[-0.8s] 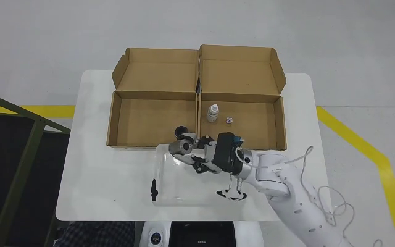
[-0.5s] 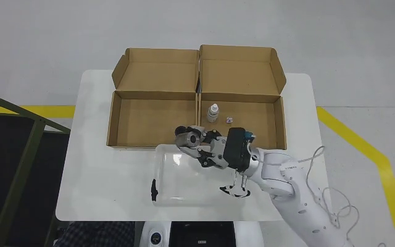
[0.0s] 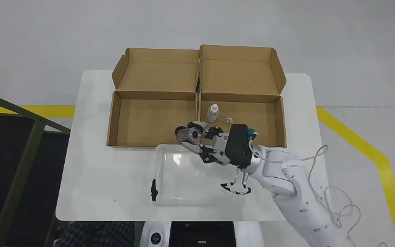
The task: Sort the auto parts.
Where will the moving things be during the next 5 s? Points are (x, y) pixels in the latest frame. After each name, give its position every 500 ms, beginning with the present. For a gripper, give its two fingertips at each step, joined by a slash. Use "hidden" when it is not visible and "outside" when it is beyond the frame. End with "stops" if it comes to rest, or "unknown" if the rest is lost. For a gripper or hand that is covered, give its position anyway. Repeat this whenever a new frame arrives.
silver metal cylinder: (189, 135) (181, 124) (177, 112) (175, 107) (176, 111) stops
robot's right gripper: (182, 140)/(188, 126) (174, 127)/(180, 115) (169, 110)/(176, 100) (170, 109)/(176, 99) (172, 112)/(178, 104) (173, 114)/(178, 106) (168, 117)/(177, 104) (155, 121)/(166, 102) (165, 137)/(189, 96) (207, 134)/(241, 95) (244, 141)/(283, 108)

